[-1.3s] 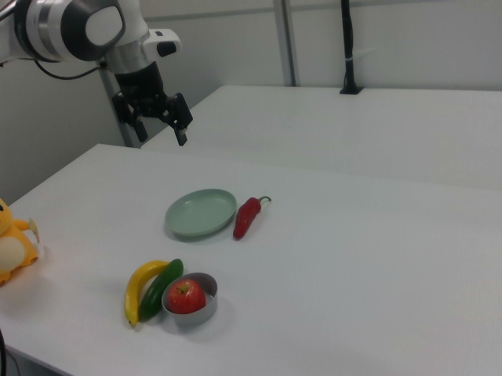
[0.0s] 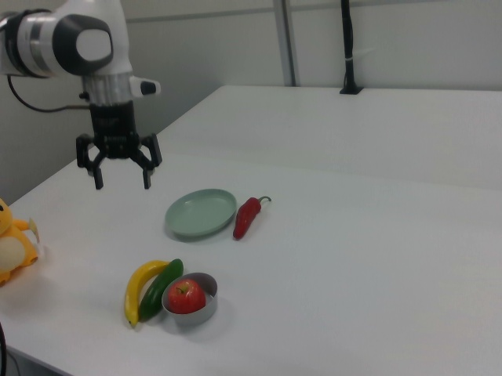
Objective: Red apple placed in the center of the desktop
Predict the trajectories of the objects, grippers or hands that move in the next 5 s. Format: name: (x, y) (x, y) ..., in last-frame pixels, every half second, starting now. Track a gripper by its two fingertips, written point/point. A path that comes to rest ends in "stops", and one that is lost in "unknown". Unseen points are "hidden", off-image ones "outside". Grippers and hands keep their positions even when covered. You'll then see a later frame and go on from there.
red apple: (187, 298) (187, 298) (187, 298) (187, 299) (183, 287) (175, 261) (168, 235) (183, 220) (213, 210) (243, 224) (266, 244)
gripper: (147, 187)/(103, 188) (158, 231)/(112, 233) (179, 263)/(135, 269) (198, 284)/(158, 297) (199, 291)/(169, 303) (201, 290)/(173, 301) (191, 238)/(161, 245) (173, 201)/(141, 206) (221, 197)/(191, 199) (265, 220)/(237, 222) (281, 242)/(254, 245)

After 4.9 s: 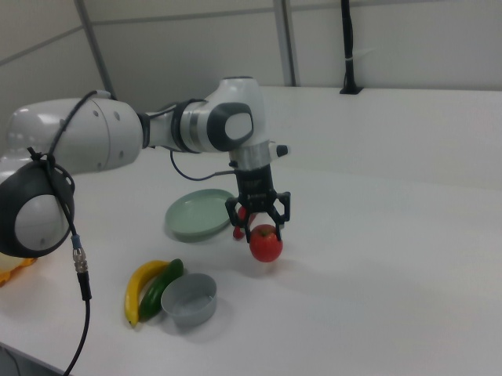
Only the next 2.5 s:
gripper: (279, 239)/(252, 242) (283, 247)/(255, 249) (289, 227)/(252, 231) (247, 161)/(212, 162) (197, 136)/(164, 132) (178, 139)/(144, 131)

